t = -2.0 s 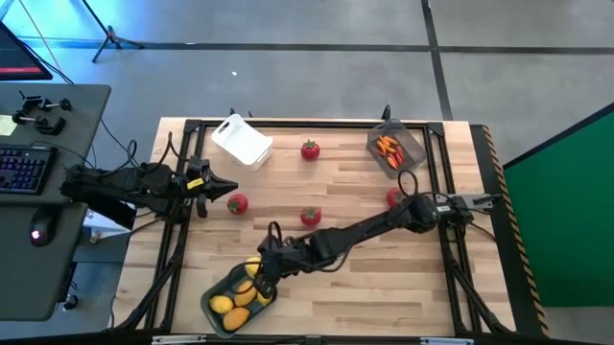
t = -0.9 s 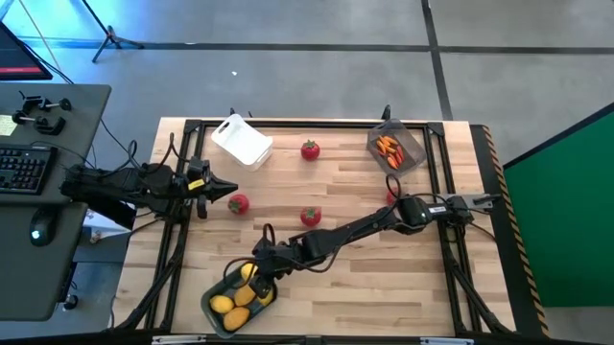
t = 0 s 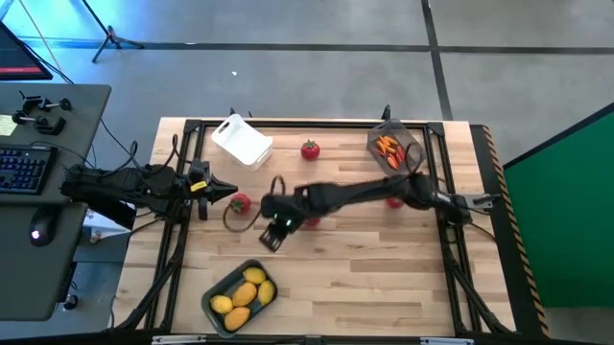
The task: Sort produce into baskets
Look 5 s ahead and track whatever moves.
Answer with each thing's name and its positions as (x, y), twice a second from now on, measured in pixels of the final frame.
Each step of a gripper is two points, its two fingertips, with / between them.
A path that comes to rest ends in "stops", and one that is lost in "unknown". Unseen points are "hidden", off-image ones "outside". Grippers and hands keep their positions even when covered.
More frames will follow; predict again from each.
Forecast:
red tomato: (311, 217) (311, 217) (311, 216) (313, 215) (315, 216) (314, 213) (298, 202) (272, 193) hidden (260, 135) (260, 135)
robot's left gripper: (238, 189)/(238, 189) (237, 184)/(237, 184) (236, 182)/(236, 182) (238, 189)/(238, 189) (240, 189)/(240, 189) (240, 186)/(240, 186) (236, 181)/(236, 181) (229, 176)/(229, 176) (229, 176)/(229, 176) (232, 182)/(232, 182) (232, 180)/(232, 180)
robot's right gripper: (269, 239)/(271, 236) (313, 216)/(317, 208) (306, 219)/(315, 200) (303, 222)/(313, 204) (306, 222)/(316, 206) (309, 219)/(315, 207) (292, 206)/(299, 197) (258, 181)/(266, 175) (250, 143)/(259, 139) (253, 134)/(262, 131) (254, 134)/(263, 130)

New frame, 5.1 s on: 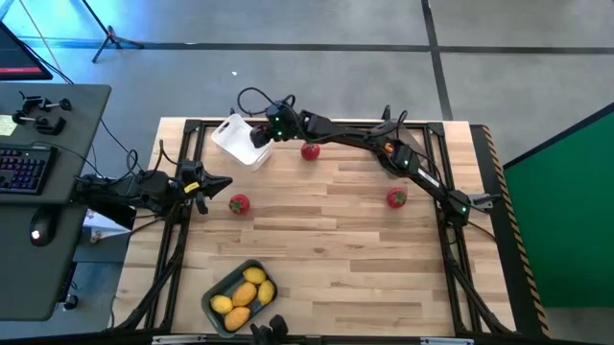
red tomato: (260, 135) (255, 144) (259, 142) (261, 146) stops
red tomato: (310, 150) (310, 150) (310, 150) (310, 150) (310, 150) (310, 150) (310, 151) (309, 153) (306, 155) (302, 158) (303, 162)
robot's right gripper: (254, 133)/(263, 130) (249, 143)/(258, 138) (251, 142)/(262, 136) (252, 144)/(265, 137) (253, 136)/(263, 129) (307, 149)/(308, 148) (303, 155)/(314, 144) (303, 158)/(317, 147) (303, 157)/(311, 149) (302, 154)/(306, 150) (303, 153)/(305, 151)

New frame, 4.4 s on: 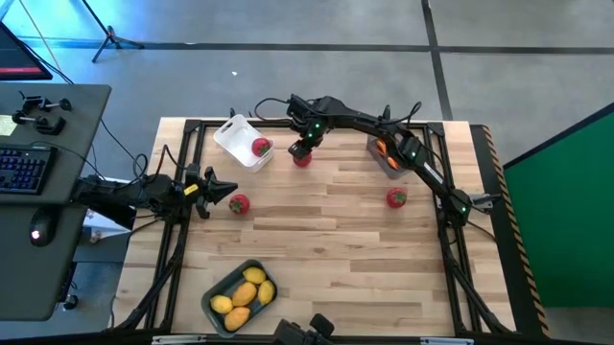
red tomato: (302, 157) (303, 162) (304, 166) (300, 162) (285, 158) (261, 151) (248, 141) (245, 150) (246, 156) stops
robot's right gripper: (302, 154)/(306, 151) (302, 154)/(307, 150) (304, 154)/(304, 154) (300, 155)/(300, 155) (289, 148)/(289, 148) (263, 141)/(263, 141) (251, 130)/(251, 130) (246, 138)/(246, 138) (246, 144)/(246, 144) (247, 151)/(247, 151) (245, 155)/(250, 151)

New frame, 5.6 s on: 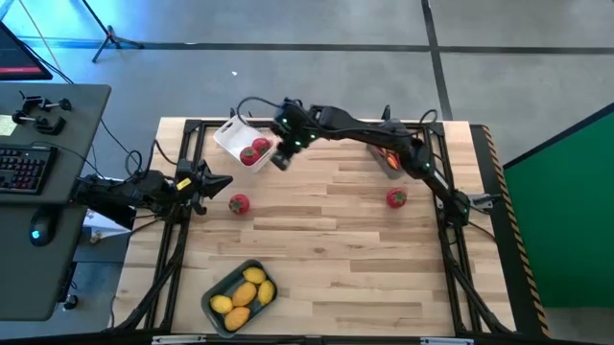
red tomato: (396, 197) (396, 197) (396, 197) (396, 197) (396, 198) (395, 199) (393, 198) (341, 177) (275, 148) (260, 128) (254, 130)
robot's right gripper: (273, 154)/(273, 153) (326, 183)/(326, 183) (368, 197)/(368, 197) (388, 203)/(396, 199) (389, 204)/(406, 190) (387, 204)/(404, 191) (389, 207)/(402, 200) (340, 187)/(350, 181) (274, 159)/(284, 153) (255, 136)/(265, 133) (248, 135)/(256, 132)

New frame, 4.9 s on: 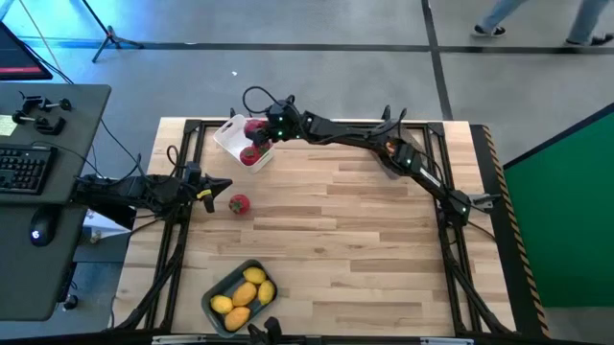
red tomato: (254, 129) (252, 130) (253, 133) (252, 134) (249, 135) (231, 139) (237, 147) stops
robot's left gripper: (231, 182)/(231, 182) (231, 181)/(231, 181) (231, 181)/(231, 181) (231, 181)/(231, 181) (231, 181)/(232, 182) (232, 181)/(232, 183) (232, 182)/(233, 184) (233, 189)/(233, 189) (239, 201)/(239, 201) (242, 204)/(242, 204) (236, 216)/(239, 221)
robot's right gripper: (250, 135)/(259, 132) (247, 136)/(255, 134) (247, 140)/(257, 136) (246, 141)/(256, 137) (243, 139)/(253, 136) (242, 139)/(255, 136) (249, 137)/(253, 134) (252, 154)/(252, 153) (281, 166)/(281, 166) (312, 176)/(312, 176) (315, 182)/(315, 182)

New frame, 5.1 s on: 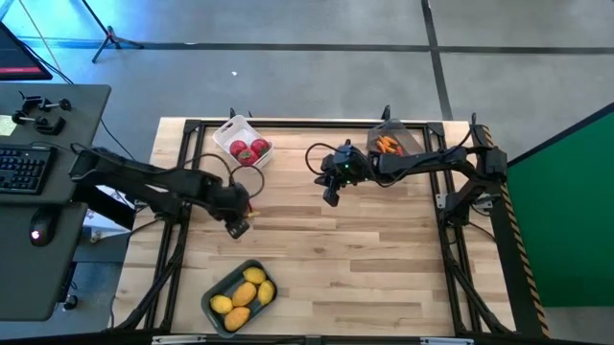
red tomato: (242, 205) (241, 204) (241, 202) (243, 203) (245, 204) (245, 185) (246, 166) (246, 149) (244, 144) (242, 138) (241, 133)
robot's left gripper: (235, 216)/(240, 223) (229, 207)/(241, 220) (230, 200)/(241, 212) (232, 204)/(238, 211) (235, 205)/(235, 205) (240, 199)/(240, 199) (244, 182)/(244, 182) (243, 148)/(243, 148) (242, 126)/(242, 126) (239, 129)/(239, 129) (236, 122)/(238, 124)
robot's right gripper: (315, 182)/(315, 182) (315, 185)/(315, 185) (315, 185)/(315, 185) (315, 185)/(315, 185) (315, 185)/(315, 185) (315, 185)/(315, 185) (315, 184)/(315, 184) (315, 184)/(315, 184) (316, 179)/(316, 179) (317, 175)/(317, 175) (312, 169)/(312, 169)

